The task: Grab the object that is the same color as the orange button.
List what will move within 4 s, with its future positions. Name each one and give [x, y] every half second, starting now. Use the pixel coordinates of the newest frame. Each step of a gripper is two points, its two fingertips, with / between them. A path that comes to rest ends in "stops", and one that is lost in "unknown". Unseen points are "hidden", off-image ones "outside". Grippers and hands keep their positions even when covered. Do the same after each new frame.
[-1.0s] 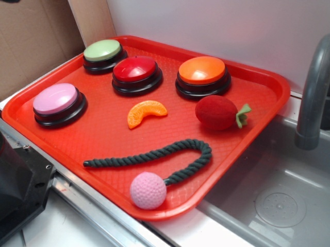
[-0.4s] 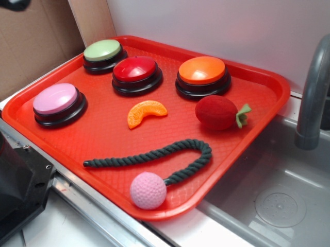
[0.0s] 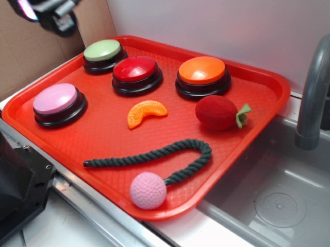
orange toy fruit slice: [146, 112] [146, 112] [146, 112] [146, 112] [145, 112] [142, 108] [136, 108] [105, 64] [87, 38]
robot's right gripper: [47, 26]/[73, 36] [97, 66]/[125, 76] [118, 92]/[146, 104] [122, 108]/[150, 120] [126, 114]/[153, 125] [131, 116]/[147, 122] [124, 111]/[140, 118] [105, 74]/[123, 80] [52, 45]/[70, 48]

